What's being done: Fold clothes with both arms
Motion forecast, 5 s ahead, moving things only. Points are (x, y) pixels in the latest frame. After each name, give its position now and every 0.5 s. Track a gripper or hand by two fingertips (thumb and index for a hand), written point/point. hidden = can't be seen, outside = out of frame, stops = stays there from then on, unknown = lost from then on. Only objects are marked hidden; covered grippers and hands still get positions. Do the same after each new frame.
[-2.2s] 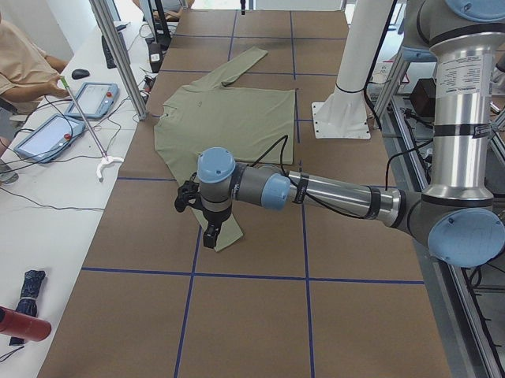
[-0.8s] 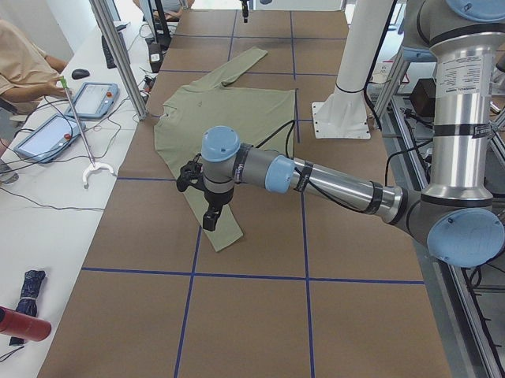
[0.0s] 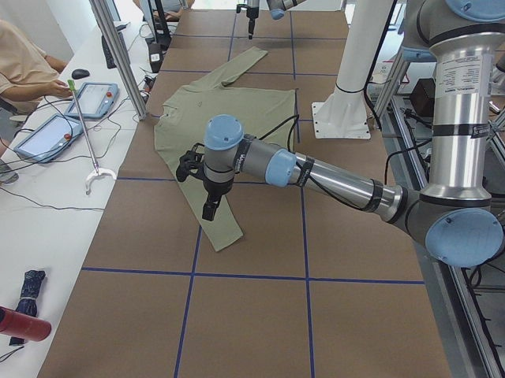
reacher tool with green handle: (86, 137) (86, 137) (86, 137) (81, 137) (75, 137) (71, 138) (71, 139) (76, 138) (82, 138) stops
robot's left gripper: (210, 219)/(221, 195) (211, 210)/(222, 187) (214, 211)/(225, 187) (215, 211)/(226, 187) (216, 212)/(227, 188) (218, 213)/(229, 190) (218, 213)/(229, 190) (218, 214)/(229, 190) (219, 213)/(229, 190) (219, 210)/(229, 186) (219, 204)/(230, 181)
robot's right gripper: (252, 40)/(253, 36) (252, 42)/(254, 38) (252, 45)/(254, 41) (251, 48)/(253, 44) (253, 49)/(255, 45) (254, 49)/(256, 46) (255, 50)/(256, 47) (256, 49)/(256, 48) (256, 49)/(256, 49) (251, 49)/(251, 49) (233, 64)/(234, 64)

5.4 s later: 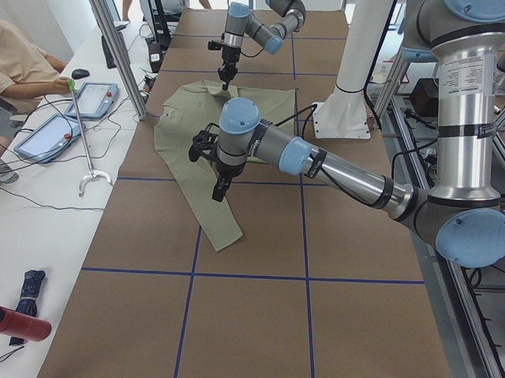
robot's left gripper: (219, 198)/(231, 175) (219, 198)/(230, 174) (226, 201)/(235, 178) (213, 220)/(219, 197) (209, 241)/(214, 221) (213, 251)/(218, 232) (216, 251)/(221, 234) (217, 251)/(221, 236) (218, 252)/(221, 239) (219, 246)/(219, 245) (219, 217)/(219, 217)
robot's right gripper: (226, 89)/(226, 89) (223, 119)/(223, 119) (220, 131)/(226, 128) (224, 115)/(233, 112) (231, 89)/(240, 87) (236, 78)/(244, 76) (237, 76)/(245, 74) stops

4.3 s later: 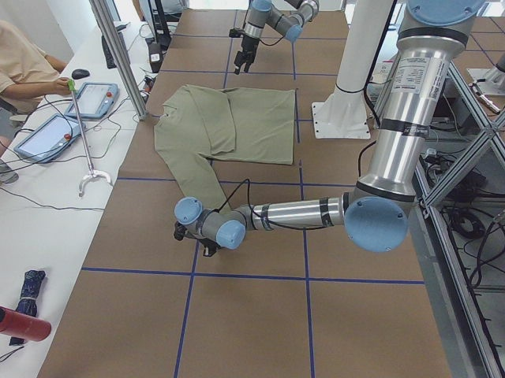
olive green long-sleeved shirt: (219, 139) (220, 136) (220, 133) (222, 130) (223, 128) (224, 126) stops
person's hand: (69, 80)/(73, 91) (69, 80)/(73, 91) (69, 80)/(73, 91) (69, 80)/(73, 91) (69, 80)/(73, 91) (69, 80)/(73, 91) (60, 72)/(63, 80) (41, 54)/(40, 55) (22, 36)/(17, 31) stops
robot's left gripper: (219, 249)/(220, 244) (218, 234)/(219, 234) (216, 178)/(216, 177) (225, 113)/(225, 113) (225, 84)/(225, 84) (229, 78)/(229, 77) (229, 80)/(229, 70) (226, 100)/(226, 84) (235, 116)/(237, 99) (238, 119)/(240, 102) (238, 120)/(239, 103)
robot's right gripper: (237, 75)/(246, 73) (238, 74)/(247, 72) (236, 69)/(244, 67) (238, 54)/(245, 50) (241, 47)/(246, 43) (242, 46)/(247, 41) (242, 47)/(247, 42) (253, 65)/(259, 61) (279, 88)/(286, 84) (286, 93)/(294, 89) (289, 95)/(296, 90)

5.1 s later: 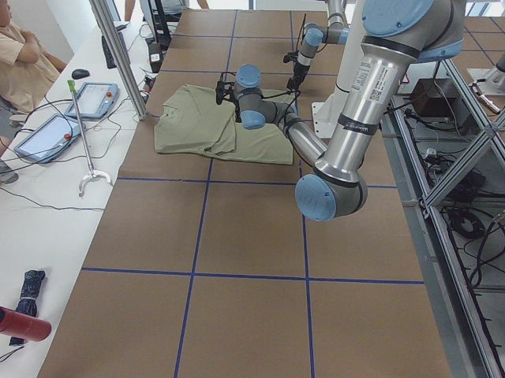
olive green long-sleeved shirt: (225, 124) (225, 124) (225, 124) (225, 124) (225, 124) (225, 124) (225, 124) (225, 124) (226, 124) (232, 121) (237, 119)
person's hand: (25, 35)/(20, 30) (26, 34)/(21, 29) (26, 34)/(21, 29) (38, 47)/(38, 44) (54, 63)/(60, 63) (56, 67)/(63, 66) (56, 68)/(63, 67) (56, 68)/(64, 67) (52, 63)/(58, 61) (31, 40)/(34, 35) (11, 17)/(10, 9)
robot's left gripper: (238, 119)/(239, 102) (238, 119)/(240, 101) (244, 120)/(243, 102) (270, 146)/(266, 130) (287, 160)/(282, 146) (288, 163)/(284, 151) (288, 165)/(285, 155) (291, 167)/(288, 157) (291, 163)/(290, 161) (300, 149)/(300, 149) (312, 138)/(312, 137)
robot's right gripper: (289, 95)/(296, 90) (292, 94)/(295, 92) (294, 92)/(294, 92) (295, 92)/(295, 92) (296, 93)/(297, 92) (297, 93)/(297, 93) (297, 93)/(297, 93) (297, 93)/(297, 93) (297, 93)/(297, 93) (297, 89)/(297, 89) (302, 77)/(302, 77)

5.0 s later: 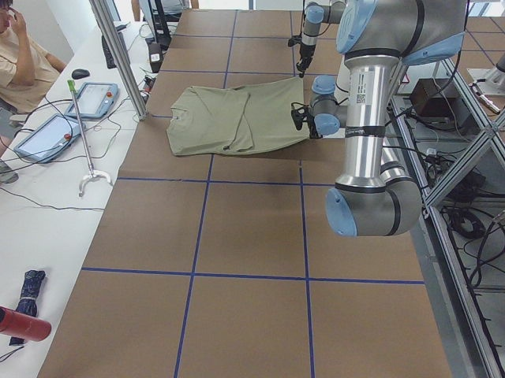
olive green long-sleeved shirt: (238, 119) (235, 119) (228, 120) (219, 121) (211, 121) stops
person's hand: (11, 17)/(10, 9) (11, 19)/(9, 11) (25, 35)/(26, 29) (41, 53)/(45, 49) (55, 68)/(62, 67) stops
robot's left gripper: (312, 138)/(312, 137) (306, 131)/(306, 130) (268, 128)/(267, 128) (228, 136)/(228, 136) (205, 143)/(205, 142) (194, 150)/(194, 150) (190, 151)/(190, 150) (187, 150)/(187, 149) (184, 152)/(184, 142) (194, 146)/(195, 128) (200, 149)/(201, 131)
robot's right gripper: (302, 77)/(302, 77) (290, 71)/(291, 71) (263, 73)/(263, 73) (234, 69)/(234, 69) (214, 74)/(215, 73) (206, 79)/(206, 78) (202, 82)/(203, 82) (202, 81)/(202, 81) (199, 81)/(204, 78) (212, 75)/(222, 70) (234, 79)/(244, 75)

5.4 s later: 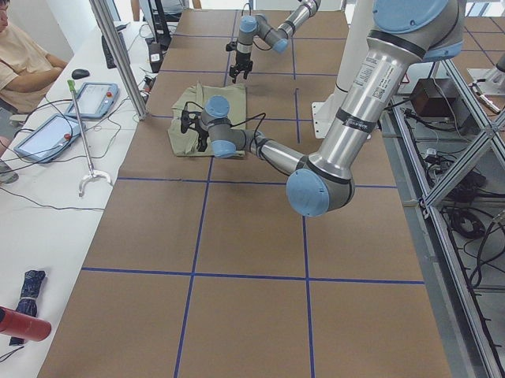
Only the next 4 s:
olive green long-sleeved shirt: (208, 121) (208, 121) (208, 121) (209, 121) (211, 118) (214, 116) (231, 109) (252, 102) (274, 94)
robot's left gripper: (200, 148)/(201, 130) (199, 147)/(200, 128) (199, 147)/(199, 128) (198, 148)/(199, 129) (198, 148)/(199, 129) (198, 146)/(199, 128) (206, 143)/(206, 123) (225, 133)/(224, 113) (240, 131)/(237, 112)
robot's right gripper: (236, 84)/(246, 80) (238, 86)/(248, 83) (241, 89)/(250, 86) (241, 88)/(246, 86) (242, 87)/(245, 86) (249, 80)/(250, 80) (282, 73)/(282, 73) (317, 75)/(317, 75) (319, 76)/(322, 72)

